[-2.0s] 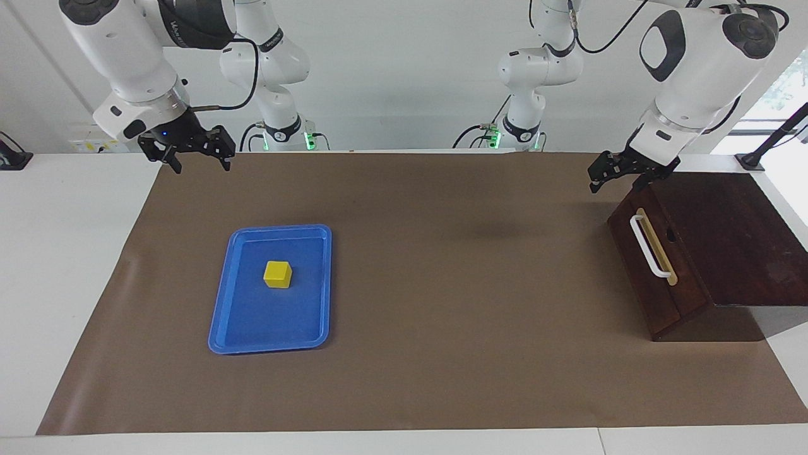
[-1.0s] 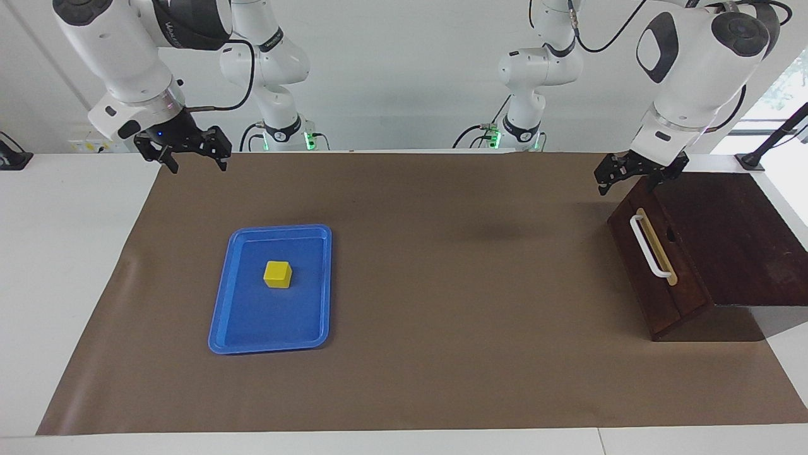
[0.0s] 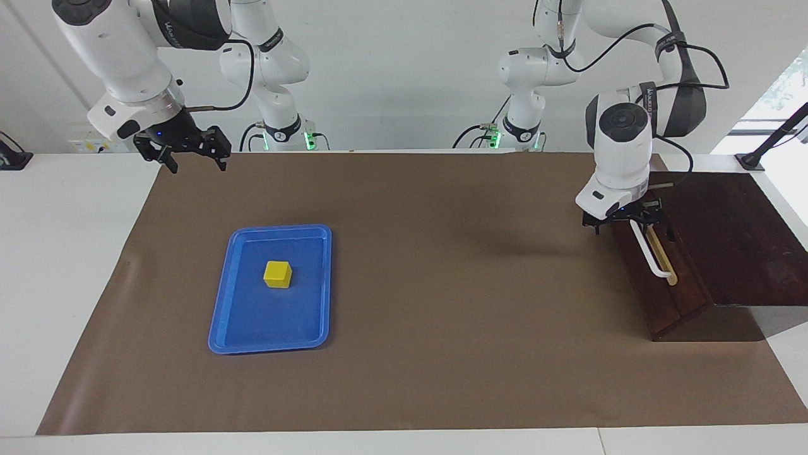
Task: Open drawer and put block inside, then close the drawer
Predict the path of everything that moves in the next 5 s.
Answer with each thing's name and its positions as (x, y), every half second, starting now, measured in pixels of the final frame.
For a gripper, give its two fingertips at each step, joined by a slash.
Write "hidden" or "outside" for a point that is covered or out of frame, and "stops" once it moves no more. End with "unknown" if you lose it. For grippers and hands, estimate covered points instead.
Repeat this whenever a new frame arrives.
wooden drawer with white handle: (698, 249) (698, 249) (698, 249) (684, 249) (662, 249) (644, 249) stops
robot's left gripper: (600, 231)/(643, 229) (610, 243)/(652, 241) (614, 247)/(656, 245) (598, 259)/(638, 254) (565, 262)/(603, 256) (545, 261)/(583, 256) (554, 253)/(593, 246) (561, 228)/(599, 217) (545, 195)/(573, 173) (545, 202)/(546, 169) (538, 214)/(530, 183)
robot's right gripper: (177, 169)/(222, 167) (170, 170)/(211, 178) (214, 202)/(233, 228) (251, 234)/(254, 267) (257, 259)/(253, 294) (265, 255)/(259, 289) (270, 254)/(264, 286) (273, 254)/(267, 285) (274, 254)/(268, 286) (275, 256)/(270, 284) (276, 261)/(273, 281)

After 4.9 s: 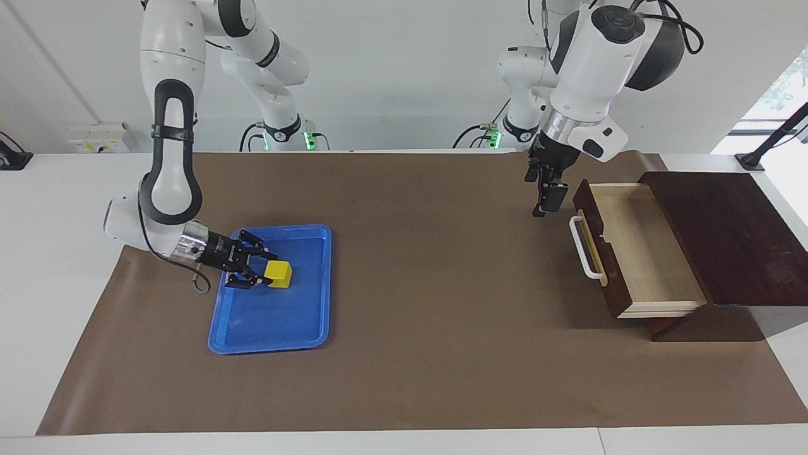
yellow block: (278, 274) (279, 273) (274, 275) (330, 268) (402, 248) (431, 243) (439, 244) stops
robot's left gripper: (539, 214)/(531, 182) (523, 225)/(513, 192) (521, 228)/(510, 196) (521, 229)/(509, 196) (497, 240)/(485, 207) (474, 254)/(461, 221) (457, 261)/(445, 227) (457, 262)/(444, 228) (451, 259)/(444, 238) stops
robot's right gripper: (276, 259)/(272, 282) (276, 262)/(273, 280) (272, 264)/(268, 284) (347, 250)/(348, 271) (405, 232)/(408, 253) (428, 230)/(432, 251) (437, 230)/(440, 250) stops

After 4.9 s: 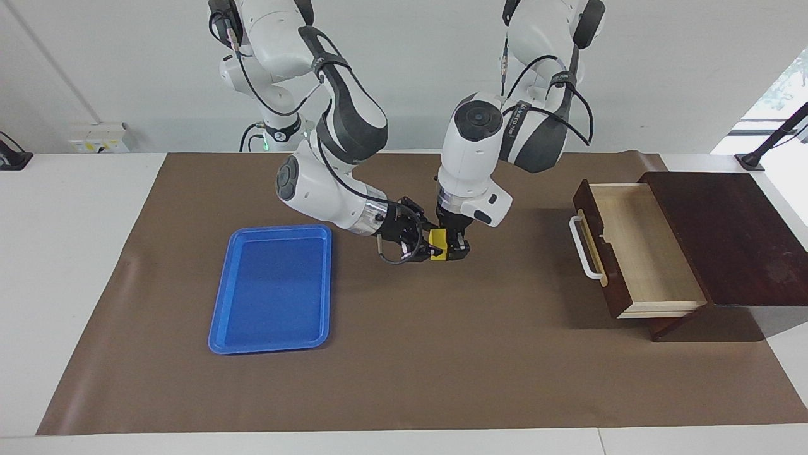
yellow block: (441, 244) (439, 245) (439, 245) (443, 247) (461, 245) (526, 230) (626, 200) (653, 201) (640, 212) (626, 220) (621, 223)
robot's left gripper: (451, 259)/(444, 238) (451, 258)/(444, 239) (451, 258)/(445, 239) (455, 260)/(447, 240) (477, 261)/(468, 241) (519, 247)/(512, 226) (640, 213)/(631, 192) (677, 220)/(667, 200) (649, 221)/(639, 203) (638, 232)/(628, 215) (632, 234)/(622, 216)
robot's right gripper: (436, 231)/(440, 252) (434, 229)/(438, 255) (433, 226)/(438, 257) (429, 228)/(433, 260) (421, 231)/(424, 264) (364, 218)/(375, 247) (274, 198)/(303, 215) (237, 167)/(279, 172) (220, 172)/(266, 171) (205, 175)/(251, 174) (189, 180)/(234, 181)

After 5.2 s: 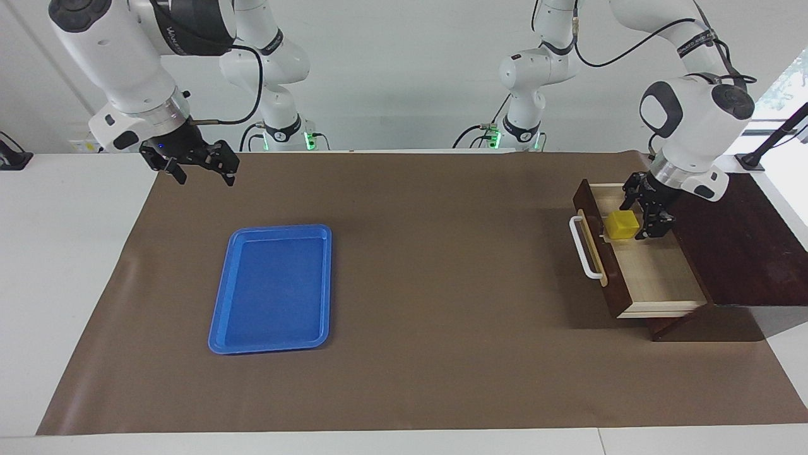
yellow block: (621, 225) (621, 225) (624, 225) (649, 225) hidden hidden hidden hidden hidden hidden hidden
wooden drawer with white handle: (641, 249) (641, 249) (641, 249) (664, 249) (689, 249) stops
robot's left gripper: (639, 237)/(625, 212) (610, 237)/(597, 206) (592, 251)/(582, 220) (627, 250)/(612, 220) (660, 245)/(642, 215) (652, 237)/(642, 206) (614, 192)/(628, 166) (603, 172)/(635, 158) (603, 179)/(641, 170) (592, 173)/(631, 167) (600, 173)/(641, 171)

